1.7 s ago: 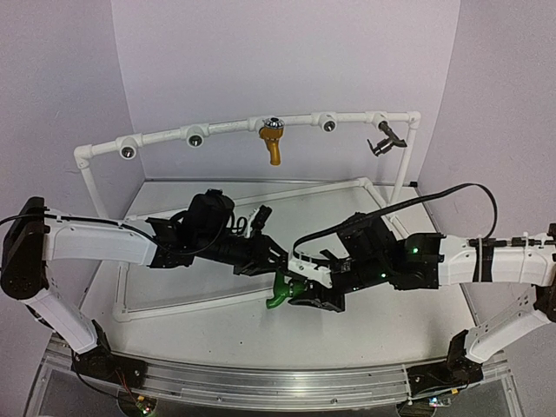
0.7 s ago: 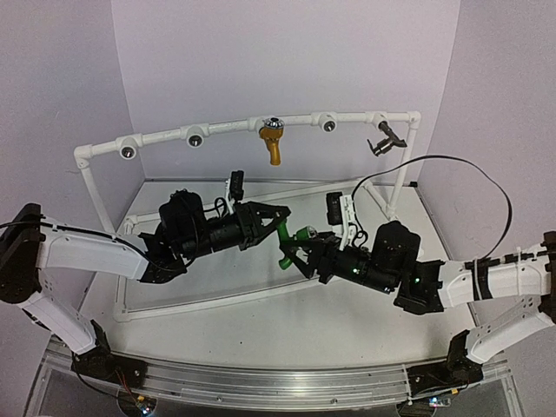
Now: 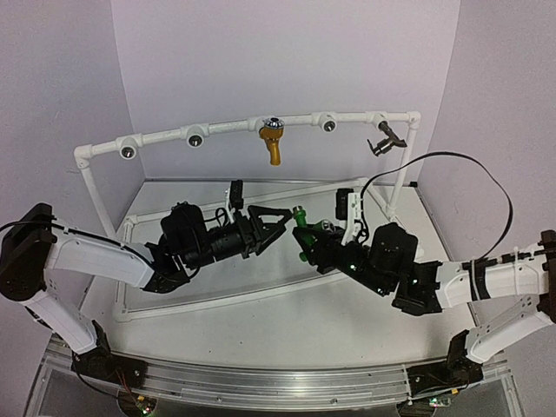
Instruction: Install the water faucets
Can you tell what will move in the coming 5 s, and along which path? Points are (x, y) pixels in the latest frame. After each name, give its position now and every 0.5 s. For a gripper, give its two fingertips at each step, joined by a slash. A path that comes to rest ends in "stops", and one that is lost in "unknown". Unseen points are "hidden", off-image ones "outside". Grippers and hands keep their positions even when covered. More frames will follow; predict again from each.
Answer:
green faucet: (310, 235) (320, 235) (325, 236) (315, 273) (301, 317) (294, 319) (289, 316) (290, 316) (293, 309) (294, 297) (290, 293)
left gripper: (291, 212)/(286, 228) (298, 220)/(293, 229) (306, 229)/(302, 236) (309, 231)/(307, 238) (294, 237)/(293, 241) (273, 253)/(270, 258) (269, 261)/(267, 265) (269, 263)/(267, 268) (273, 268)/(271, 272) (283, 271)/(277, 281) (286, 268)/(279, 280)
right gripper: (294, 235)/(301, 228) (305, 241)/(314, 232) (310, 247)/(320, 236) (310, 250)/(318, 238) (306, 276)/(312, 266) (291, 317)/(296, 306) (280, 313)/(280, 299) (285, 312)/(280, 296) (282, 306)/(283, 294) (282, 290)/(289, 280) (276, 285)/(284, 276)

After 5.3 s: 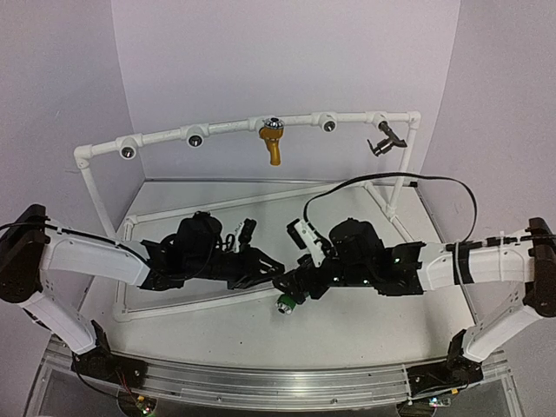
green faucet: (288, 292) (285, 250) (286, 234) (303, 230) hidden (358, 153) (355, 140) (354, 132) stops
left gripper: (285, 267)/(281, 275) (274, 223)/(270, 233) (272, 206)/(269, 216) (276, 219)/(276, 225) (297, 258)/(292, 264) (292, 286)/(283, 296) (300, 285)/(291, 296) (303, 285)/(294, 295) stops
right gripper: (274, 283)/(282, 275) (285, 240)/(287, 234) (278, 230)/(282, 221) (307, 220)/(313, 213) (354, 180)/(363, 171) (353, 160)/(354, 149) (346, 147)/(350, 136) (343, 138)/(348, 126) stops

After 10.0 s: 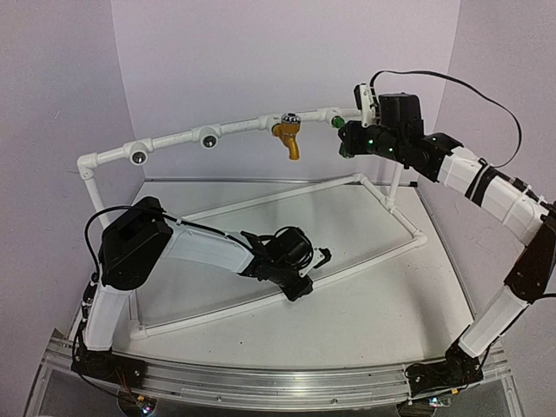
right gripper: (339, 133)/(349, 123) (338, 132)/(349, 122) (338, 131)/(349, 122) (337, 129)/(349, 122) (339, 130)/(346, 122) (342, 131)/(346, 123) (347, 134)/(348, 122) (355, 140)/(350, 121) (358, 151)/(352, 117) (369, 159)/(363, 123) (376, 163)/(375, 123)

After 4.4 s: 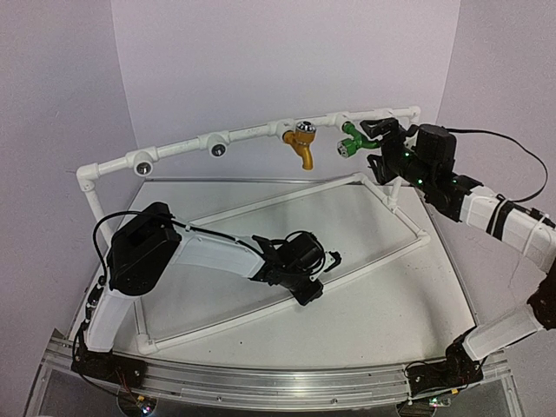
green faucet: (355, 141) (355, 141) (355, 141) (355, 141) (355, 141) (355, 139) (354, 137) hidden (354, 131) (356, 128) (360, 131)
right gripper: (368, 158)/(361, 123) (375, 162)/(373, 123) (381, 166)/(385, 123) (376, 169)/(380, 122) (364, 172)/(363, 121) (361, 163)/(358, 126) (359, 151)/(359, 133) (357, 146)/(361, 134) (353, 140)/(362, 132) (350, 134)/(360, 130) (355, 137)/(358, 128)

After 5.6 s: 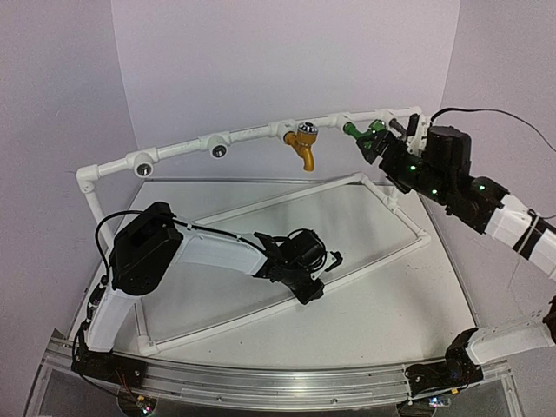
right gripper: (367, 155)/(380, 132) (372, 167)/(376, 129) (376, 180)/(372, 125) (369, 168)/(370, 130) (362, 155)/(368, 135) (355, 143)/(364, 135) (358, 148)/(354, 132) (378, 156)/(403, 111) (370, 169)/(368, 124) (362, 154)/(367, 132) (356, 141)/(366, 132)

